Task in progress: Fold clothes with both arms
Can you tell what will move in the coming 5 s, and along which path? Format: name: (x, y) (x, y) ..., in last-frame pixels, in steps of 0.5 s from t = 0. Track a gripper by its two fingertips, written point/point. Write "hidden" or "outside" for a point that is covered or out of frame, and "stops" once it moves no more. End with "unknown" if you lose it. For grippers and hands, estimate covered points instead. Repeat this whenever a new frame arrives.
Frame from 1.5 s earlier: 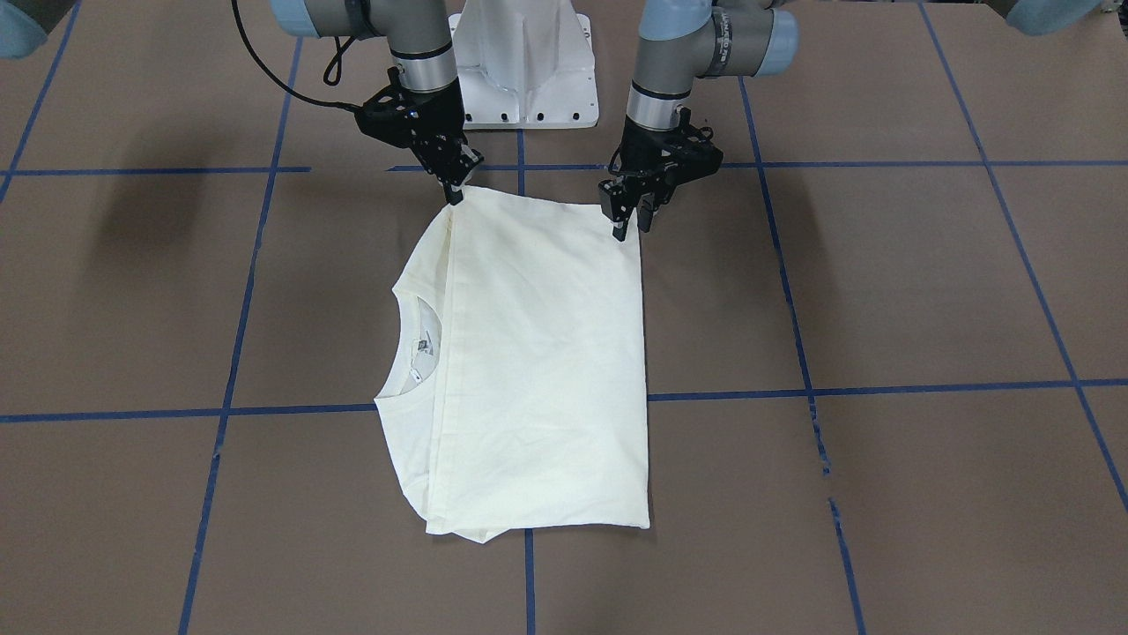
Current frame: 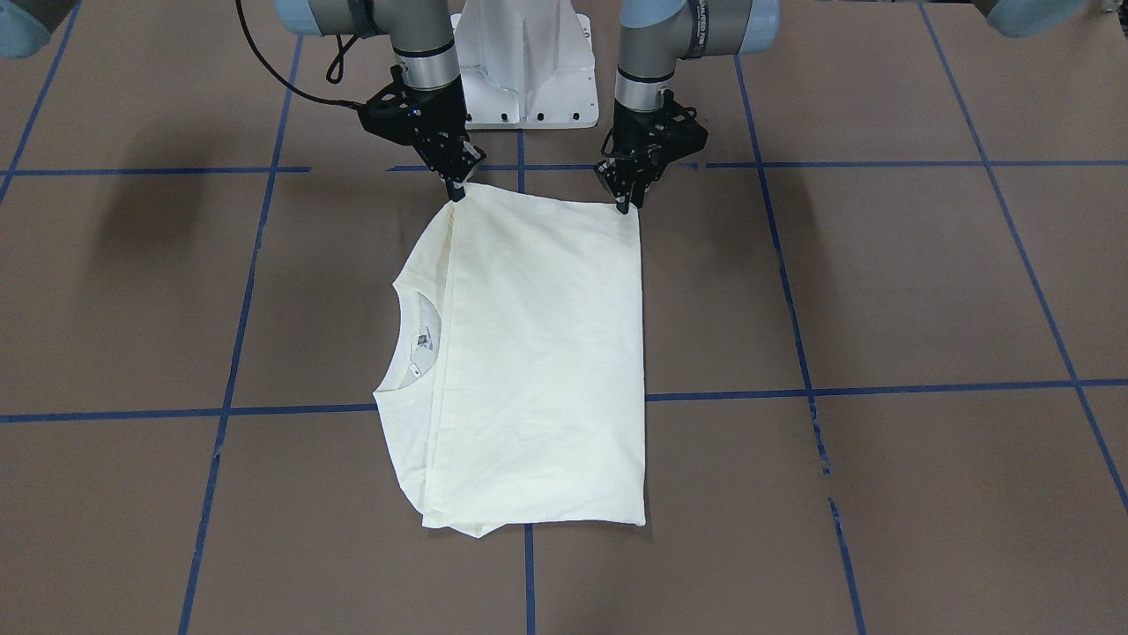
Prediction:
cream T-shirt: (524, 362) (525, 331) (526, 300) (527, 278) (528, 281) (529, 285) (536, 297) (544, 311) (549, 322) stops
robot's left gripper: (636, 209)/(623, 214) (630, 210)/(629, 210) (615, 171)/(615, 171) (586, 81)/(585, 81) (595, 99)/(594, 99) (633, 176)/(632, 176) (643, 254)/(643, 254) (654, 322)/(654, 323) (664, 331)/(651, 332) (681, 304)/(681, 304) (649, 293)/(649, 293)
robot's right gripper: (457, 199)/(457, 199) (457, 200)/(457, 200) (451, 194)/(451, 194) (427, 111)/(427, 111) (430, 122)/(430, 122) (445, 208)/(445, 208) (470, 287)/(469, 287) (483, 351)/(482, 351) (483, 374)/(482, 374) stops

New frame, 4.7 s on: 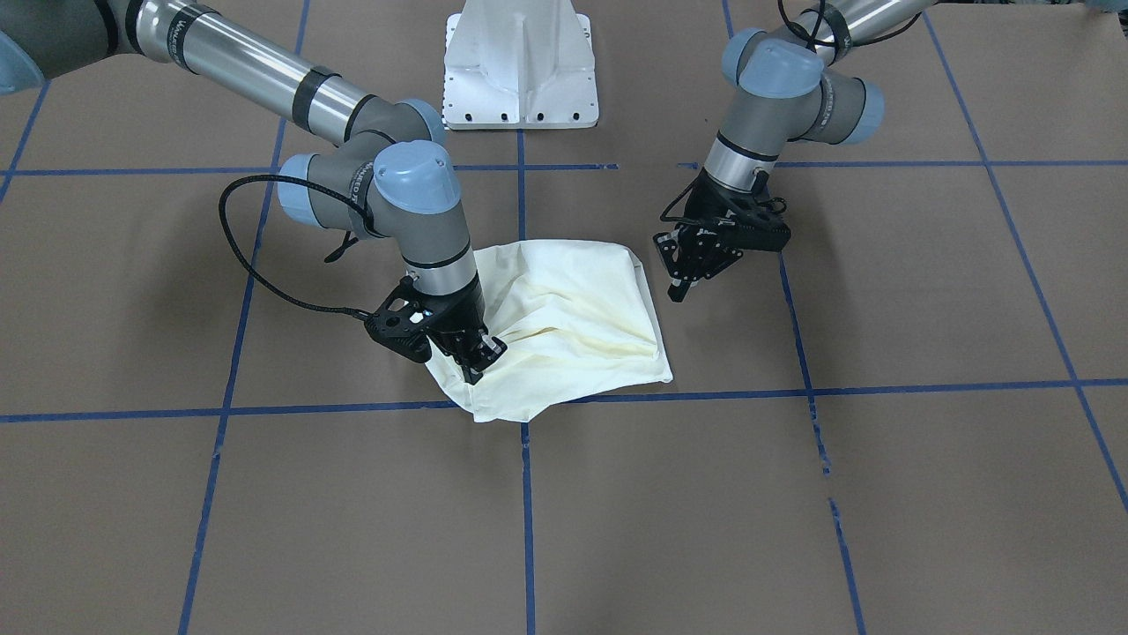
robot's left gripper: (673, 300)/(673, 300) (640, 288)/(640, 288) (621, 259)/(620, 259) (619, 237)/(619, 237) (616, 218)/(616, 218) (612, 184)/(611, 184) (577, 205)/(577, 205) (595, 244)/(595, 244) (617, 267)/(616, 267) (638, 270)/(638, 270) (645, 256)/(645, 256)

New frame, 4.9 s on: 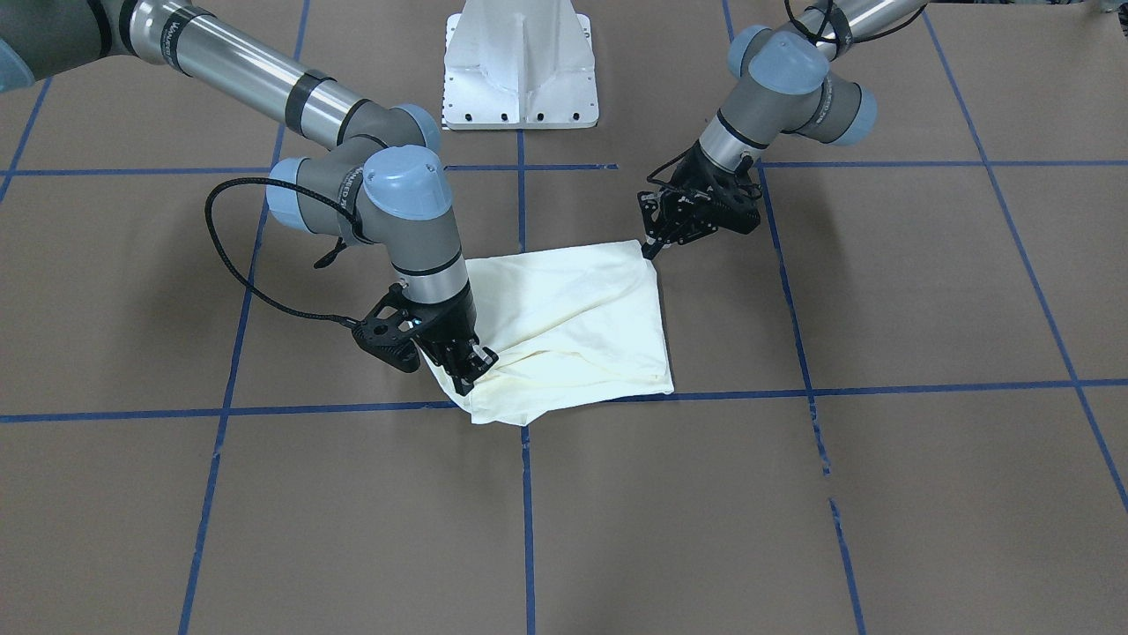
robot's left gripper: (645, 258)/(645, 258) (672, 253)/(670, 253) (777, 260)/(761, 254) (948, 263)/(921, 254) outside/(1117, 237) outside/(1126, 183) outside/(1120, 160) outside/(1112, 156) outside/(1094, 156) outside/(1104, 181) outside/(1107, 184)
robot's right gripper: (466, 390)/(466, 390) (466, 399)/(453, 392) (393, 392)/(342, 370) (191, 350)/(127, 334) outside outside outside outside outside outside outside

